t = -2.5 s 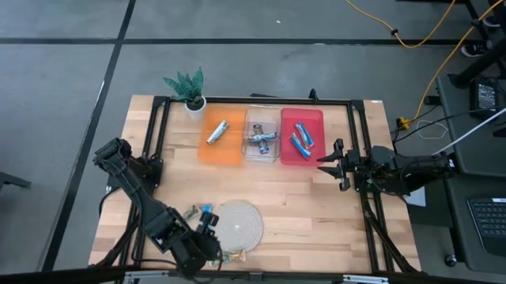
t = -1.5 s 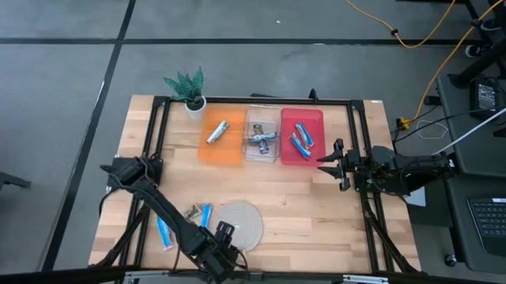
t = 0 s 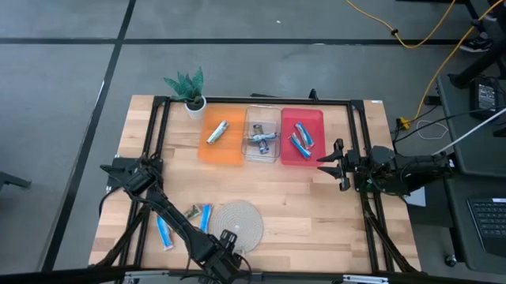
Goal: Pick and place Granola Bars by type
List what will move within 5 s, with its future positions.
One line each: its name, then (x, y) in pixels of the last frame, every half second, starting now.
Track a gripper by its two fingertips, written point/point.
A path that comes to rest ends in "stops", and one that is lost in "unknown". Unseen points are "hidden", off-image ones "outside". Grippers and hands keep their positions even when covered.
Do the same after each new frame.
gold-wrapped granola bar: hidden hidden hidden hidden hidden hidden (231, 187) (228, 153) (225, 124) (220, 105) hidden
robot's left gripper: (230, 255)/(223, 268) (230, 252)/(225, 264) (229, 256)/(226, 261) (225, 256)/(224, 259) (230, 249)/(229, 252) (232, 220)/(232, 224) (234, 188)/(234, 192) (231, 155)/(232, 158) (224, 124)/(226, 127) (217, 104)/(219, 106) (220, 102)/(221, 104)

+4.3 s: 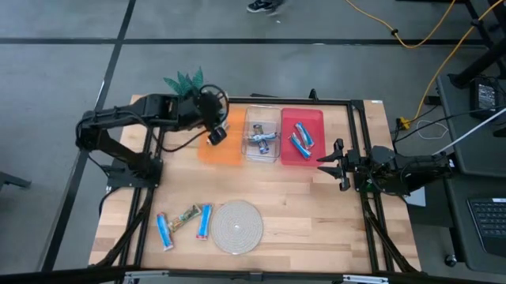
gold-wrapped granola bar: (222, 112) (217, 94) hidden hidden (220, 112) (219, 119) (219, 127) (220, 134) (222, 140) (223, 145) (222, 146)
robot's left gripper: (221, 111)/(223, 114) (216, 100)/(219, 102) (222, 103)/(224, 106) (222, 103)/(224, 105) (224, 106)/(225, 108) (222, 112)/(223, 114) (216, 126)/(217, 129) (223, 133)/(224, 135) (225, 137)/(226, 140) (227, 142)/(228, 147) (219, 138)/(221, 144)

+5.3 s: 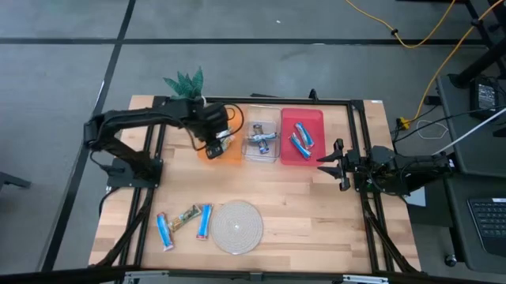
robot's left gripper: (217, 140)/(219, 146) (212, 164)/(213, 171) (203, 191)/(204, 198) (182, 203)/(185, 210) (183, 210)/(187, 220) (176, 213)/(182, 225) (179, 216)/(184, 228) (179, 217)/(183, 227) (180, 220)/(182, 224) (182, 226)/(184, 229) (192, 234)/(193, 237)

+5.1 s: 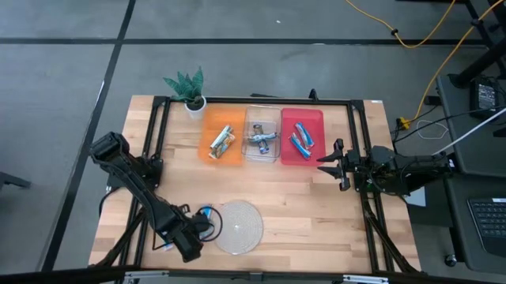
green and gold granola bar: hidden (220, 223) (240, 196) (247, 156) (247, 129) hidden hidden hidden hidden (210, 136) (210, 136)
robot's left gripper: (195, 235)/(196, 239) (218, 230)/(218, 234) (236, 202)/(236, 206) (246, 165)/(247, 169) (241, 131)/(243, 134) (231, 107)/(233, 110) (214, 115)/(216, 118) (214, 122)/(216, 124) (209, 131)/(211, 133) (209, 131)/(212, 135) (210, 136)/(214, 141)

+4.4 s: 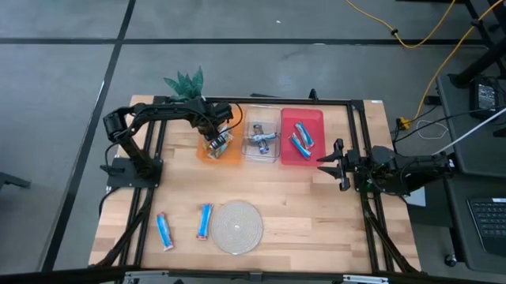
robot's left gripper: (209, 131)/(211, 135) (210, 135)/(213, 140) (213, 140)/(216, 146) (210, 143)/(213, 149) (202, 171)/(204, 178) (197, 201)/(199, 209) (201, 210)/(204, 219) (203, 206)/(208, 216) (204, 211)/(209, 226) (206, 212)/(212, 229) (204, 209)/(210, 224)

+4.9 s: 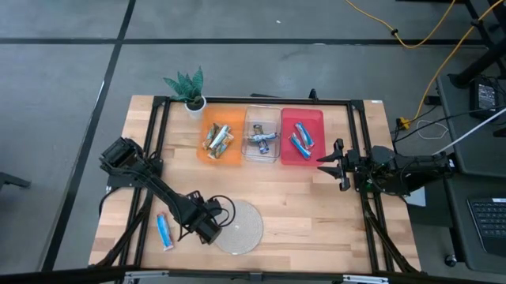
robot's left gripper: (205, 209)/(211, 225) (200, 207)/(206, 222) (198, 206)/(204, 221) (200, 208)/(204, 218) (203, 213)/(205, 217) (213, 220)/(215, 224) (229, 215)/(230, 219) (242, 200)/(243, 204) (249, 182)/(250, 186) (250, 158)/(251, 162) (254, 139)/(255, 143)

